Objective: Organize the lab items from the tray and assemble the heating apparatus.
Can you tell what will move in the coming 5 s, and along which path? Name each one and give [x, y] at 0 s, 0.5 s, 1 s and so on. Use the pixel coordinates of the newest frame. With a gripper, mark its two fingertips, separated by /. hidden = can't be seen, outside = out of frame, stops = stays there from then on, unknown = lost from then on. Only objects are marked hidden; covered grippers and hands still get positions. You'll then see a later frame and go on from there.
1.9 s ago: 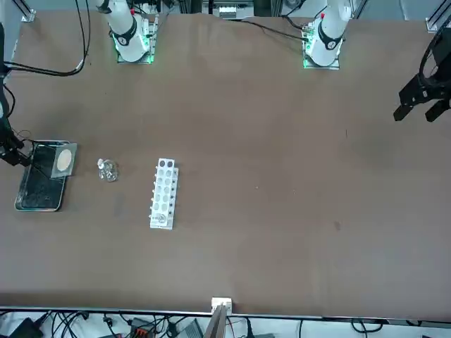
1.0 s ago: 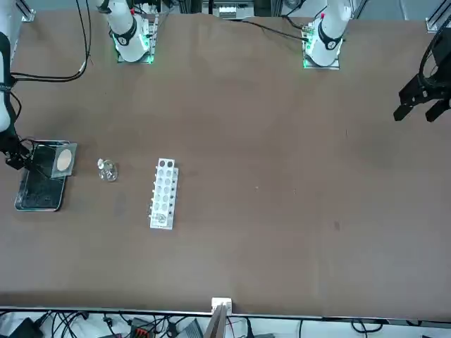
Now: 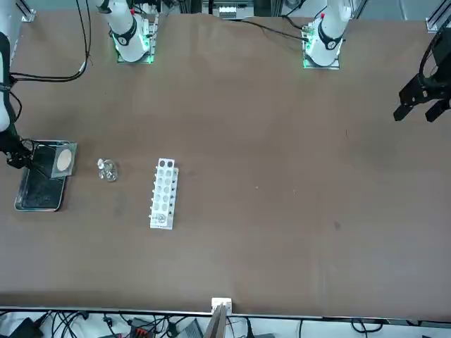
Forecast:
black metal tripod stand: [35, 158] [35, 158] [35, 158] [35, 158] [35, 158] [35, 158] [35, 158] [35, 158] [30, 164] [25, 164] [39, 163]
left gripper: [38, 164]/[35, 170] [39, 163]/[35, 169] [38, 163]/[35, 169] [37, 164]/[35, 169] [36, 165]/[34, 169] [35, 165]/[33, 168] [35, 164]/[32, 167] [34, 164]/[32, 167] [31, 170]/[29, 173] [26, 172]/[24, 175] [42, 171]/[39, 174]

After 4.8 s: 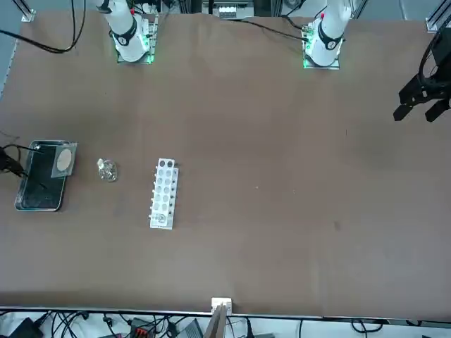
black metal tripod stand: [23, 164] [56, 163] [80, 160] [90, 157] [91, 158] [93, 158] [97, 158] [101, 160] [106, 165] stops
left gripper: [24, 173]/[22, 176] [59, 169]/[57, 172] [86, 164]/[84, 167] [98, 159]/[95, 162] [100, 159]/[98, 162] [103, 158]/[101, 161] [106, 158]/[104, 161] [109, 159]/[106, 162] [111, 160]/[107, 165] [97, 157]/[93, 162] [84, 155]/[80, 160]

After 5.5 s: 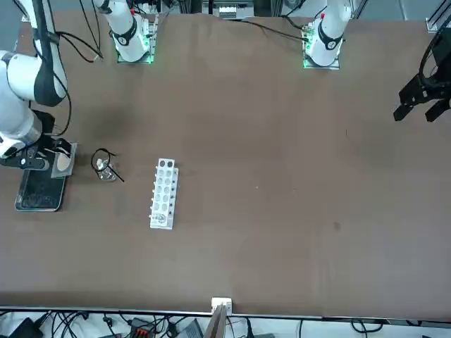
wire gauze with white centre: [64, 160] [64, 160] [64, 160] [64, 160] [64, 160] [64, 160] [64, 160] [64, 162] [62, 165] [60, 169] [56, 174]
left gripper: [71, 152]/[66, 158] [74, 154]/[69, 159] [76, 155]/[71, 160] [78, 156]/[73, 161] [78, 157]/[73, 161] [76, 157]/[73, 161] [75, 158]/[73, 161] [73, 159]/[71, 162] [71, 161]/[69, 164] [67, 164]/[64, 166] [61, 167]/[59, 169]

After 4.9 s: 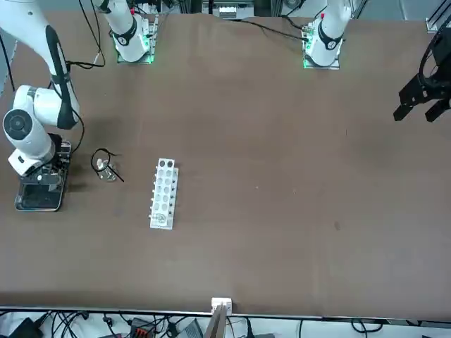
wire gauze with white centre: [57, 173] [49, 177] [35, 182] [35, 181] [49, 174] [63, 168] [85, 161] [97, 160] stops
left gripper: [63, 166]/[61, 168] [53, 168]/[51, 170] [39, 170]/[37, 173] [38, 169]/[37, 172] [50, 164]/[49, 167] [62, 159]/[61, 162] [88, 156]/[89, 158] [103, 155]/[104, 158] stops

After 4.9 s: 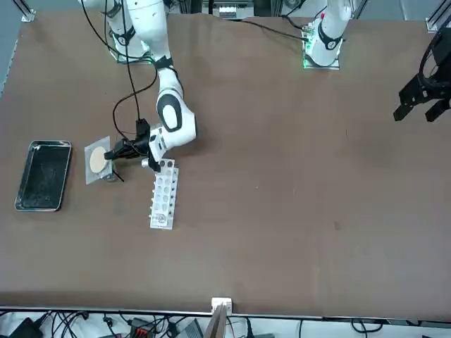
left gripper: [104, 155]/[105, 158] [104, 155]/[105, 158] [104, 156]/[105, 158] [105, 155]/[106, 158] [105, 154]/[109, 158] [106, 153]/[118, 159] [108, 145]/[124, 151] [111, 130]/[130, 135] [84, 115]/[95, 119] [85, 113]/[77, 121] [80, 117]/[62, 124]

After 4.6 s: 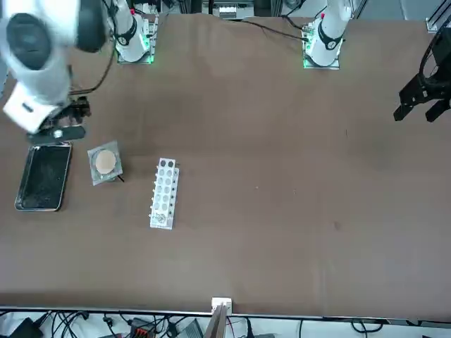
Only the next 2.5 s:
left gripper: [89, 114]/[75, 123] [78, 118]/[57, 124] [66, 121]/[40, 126] [59, 115]/[30, 118] [59, 102]/[31, 105] [57, 98]/[28, 101]

